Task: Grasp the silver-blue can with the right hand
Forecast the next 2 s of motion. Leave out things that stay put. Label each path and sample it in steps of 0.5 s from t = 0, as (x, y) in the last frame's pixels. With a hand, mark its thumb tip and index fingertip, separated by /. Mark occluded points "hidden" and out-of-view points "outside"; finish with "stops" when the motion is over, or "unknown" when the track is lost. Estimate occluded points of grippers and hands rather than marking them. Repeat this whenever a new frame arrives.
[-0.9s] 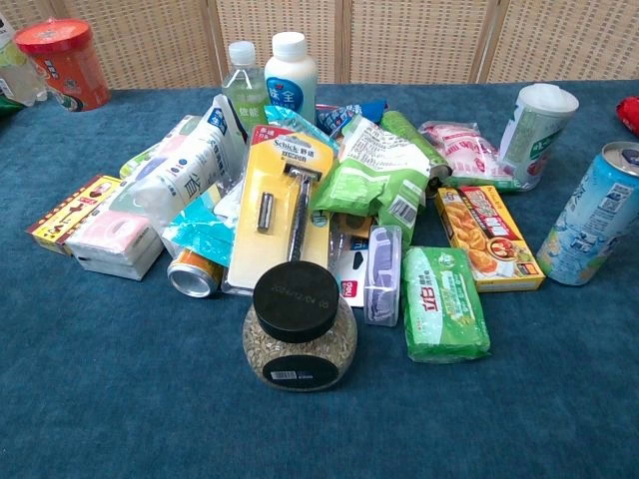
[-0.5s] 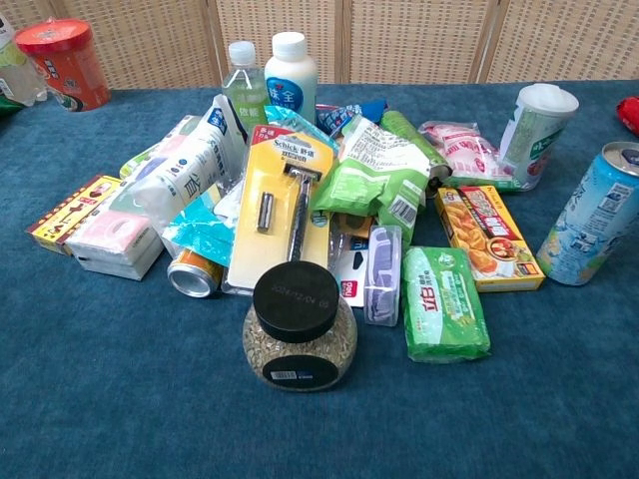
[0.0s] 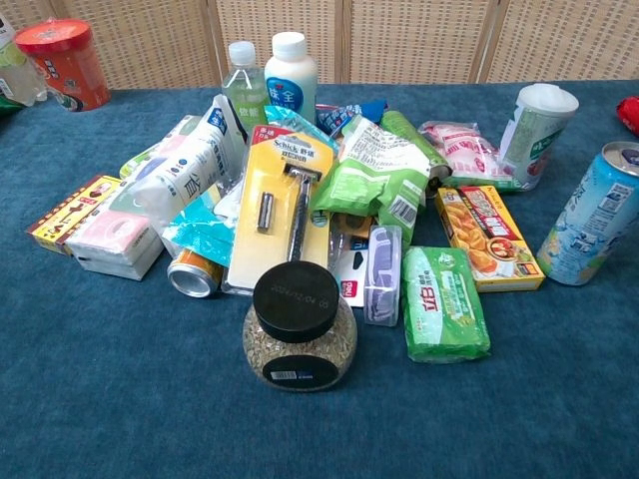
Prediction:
silver-blue drink can: (595, 214) (595, 214) (587, 211) (603, 213) (633, 212)
gray gloved right hand: outside (627, 250)/(637, 172) (587, 244)/(566, 152) (584, 198)/(571, 139) (637, 170)/(628, 122)

